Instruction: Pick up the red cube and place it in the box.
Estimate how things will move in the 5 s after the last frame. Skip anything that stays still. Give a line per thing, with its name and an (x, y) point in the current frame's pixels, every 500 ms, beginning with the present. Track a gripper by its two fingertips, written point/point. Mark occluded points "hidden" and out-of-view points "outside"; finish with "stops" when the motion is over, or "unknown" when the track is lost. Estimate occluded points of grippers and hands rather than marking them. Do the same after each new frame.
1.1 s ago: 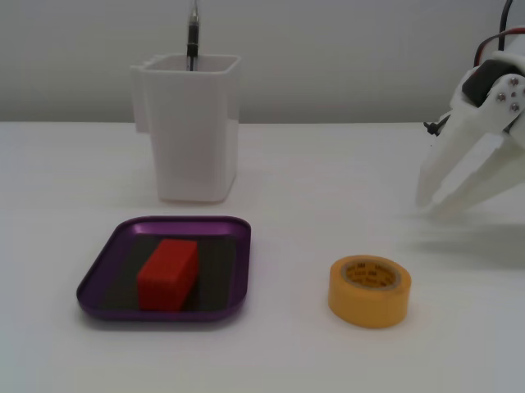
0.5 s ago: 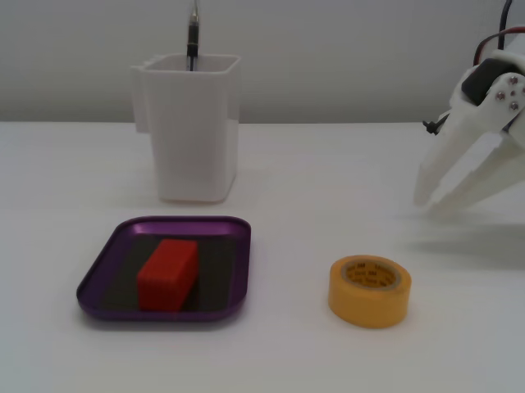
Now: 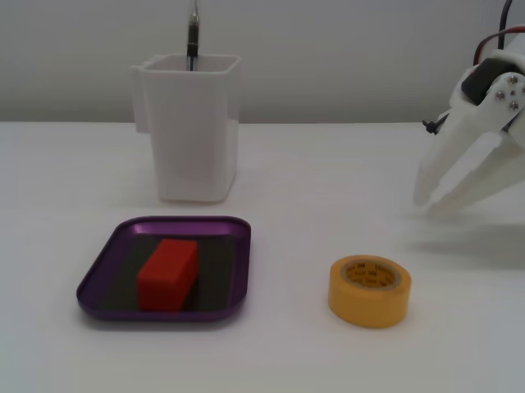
red cube: (168, 275) (374, 275) hidden hidden hidden hidden (309, 220) (317, 220) stops
gripper: (448, 246)/(444, 244) (448, 246)/(444, 244) (448, 246)/(444, 244) (448, 246)/(444, 244) (448, 246)/(444, 244) (448, 246)/(444, 244) (448, 246)/(444, 244) (448, 246)/(444, 244) (441, 243)/(437, 241) (426, 238)/(423, 235) (383, 131)/(361, 114)

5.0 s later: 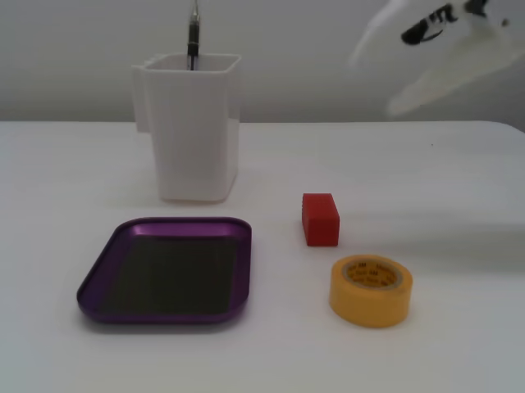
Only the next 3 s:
red cube: (321, 219) (321, 219) (325, 219) (315, 187) (248, 160) (190, 208) (190, 232)
gripper: (383, 131)/(361, 114) (360, 212)/(306, 217) (346, 222)/(298, 225) (348, 219)/(338, 220) (251, 156)/(239, 152) (201, 233)/(190, 231) (216, 233)/(197, 230)

